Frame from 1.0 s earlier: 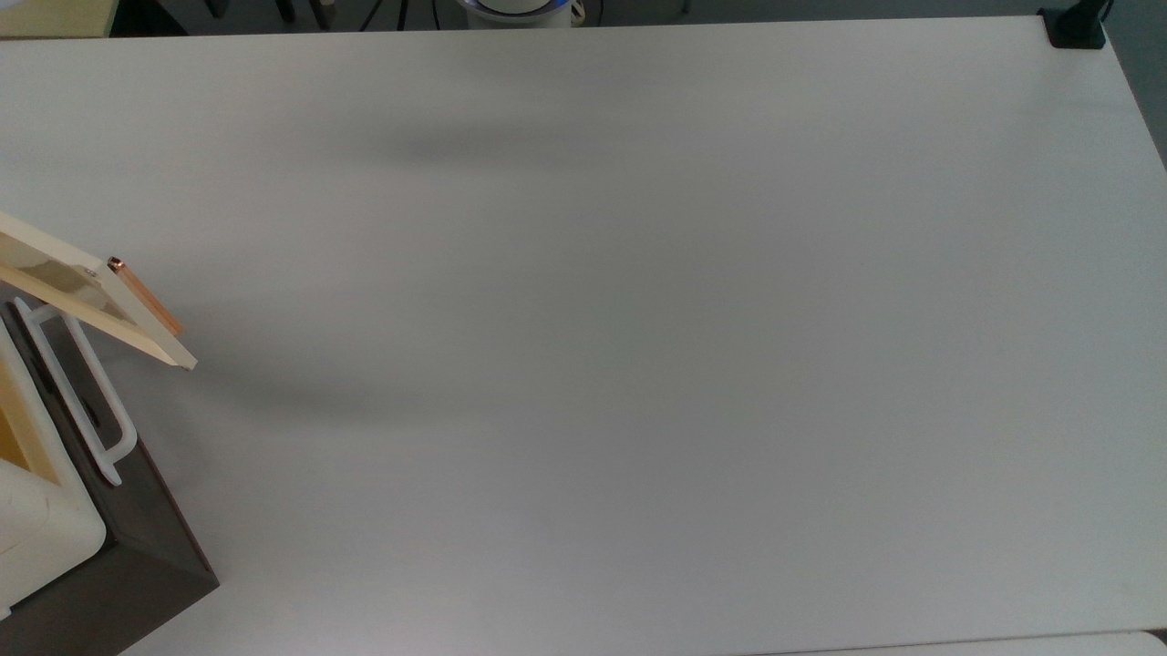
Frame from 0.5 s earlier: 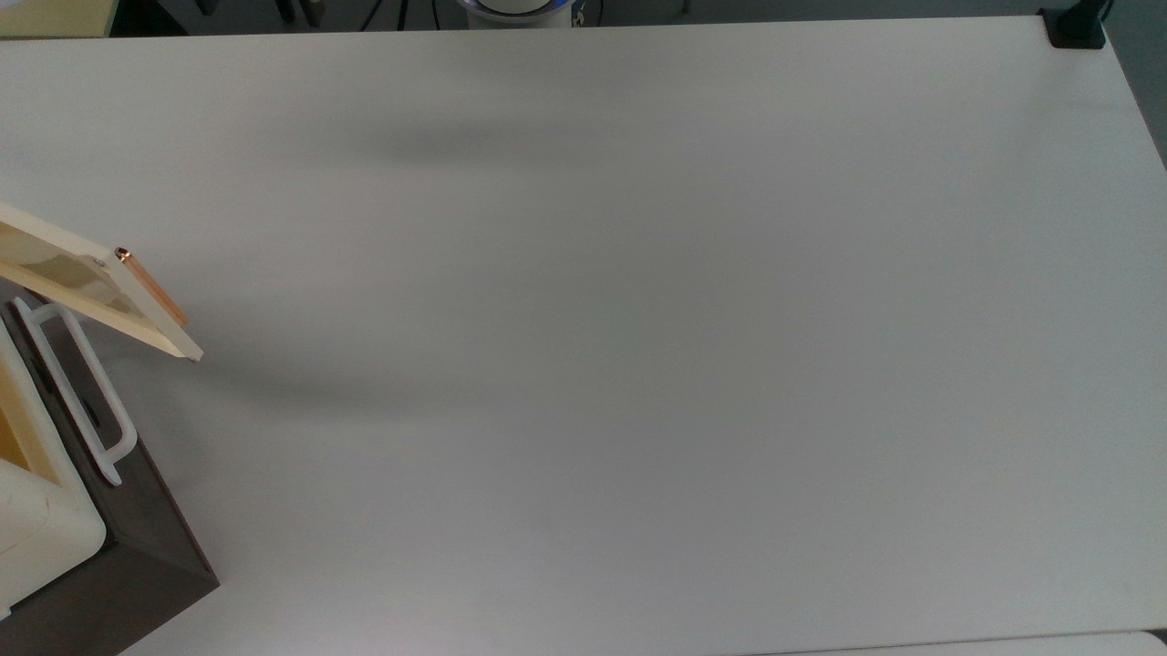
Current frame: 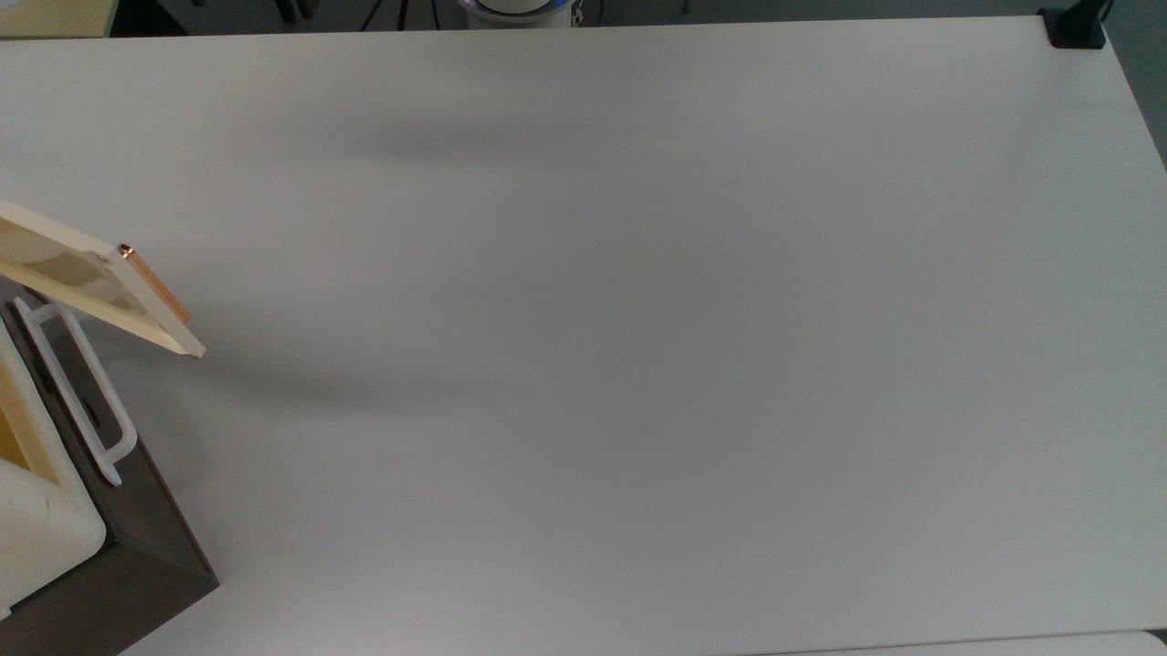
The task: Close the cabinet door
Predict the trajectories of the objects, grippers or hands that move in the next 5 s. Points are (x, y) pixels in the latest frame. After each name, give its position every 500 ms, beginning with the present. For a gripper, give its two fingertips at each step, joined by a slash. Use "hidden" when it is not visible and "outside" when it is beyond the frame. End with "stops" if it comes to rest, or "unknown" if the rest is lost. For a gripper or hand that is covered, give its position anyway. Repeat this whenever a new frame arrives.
cream cabinet door with copper handle: (88, 275) (90, 271) (91, 266) (91, 262) (84, 283) (61, 345) (34, 399) (16, 427) stops
gripper: outside/(308, 11) (219, 6)/(303, 16) (223, 76)/(257, 81) (171, 217)/(188, 221) (120, 289)/(136, 294) (66, 343)/(80, 350) (32, 365)/(46, 372) outside outside (113, 363)/(128, 369) (276, 235)/(306, 239)

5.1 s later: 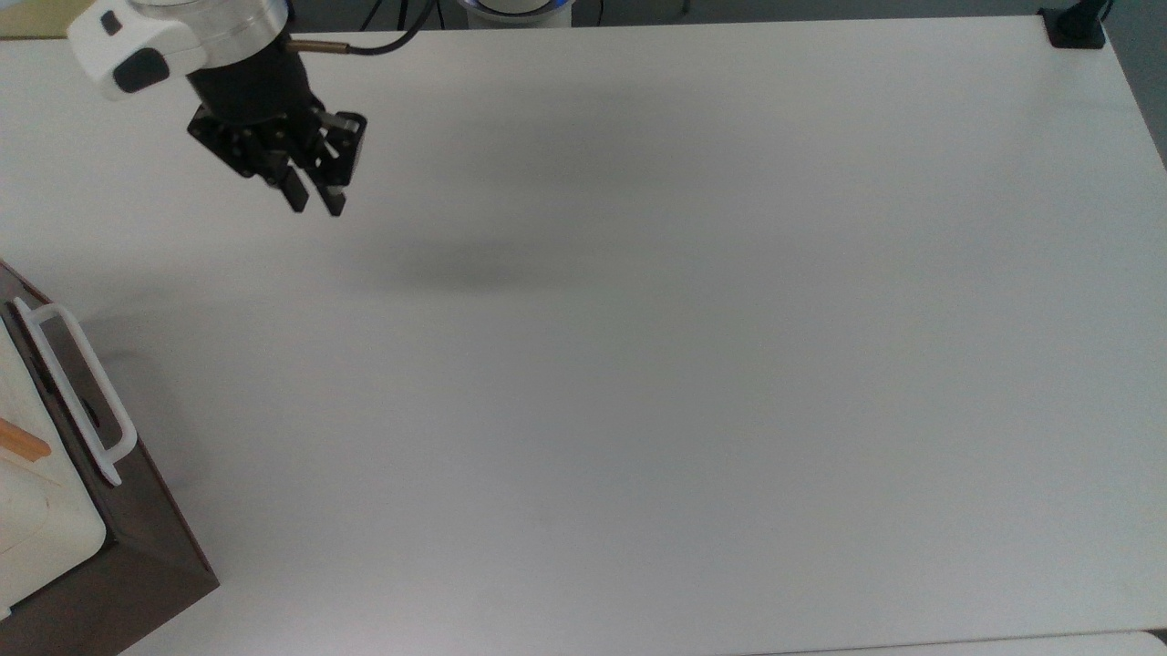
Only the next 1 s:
gripper: (311, 200)/(344, 203) (354, 108)/(425, 105) (336, 62)/(434, 53)

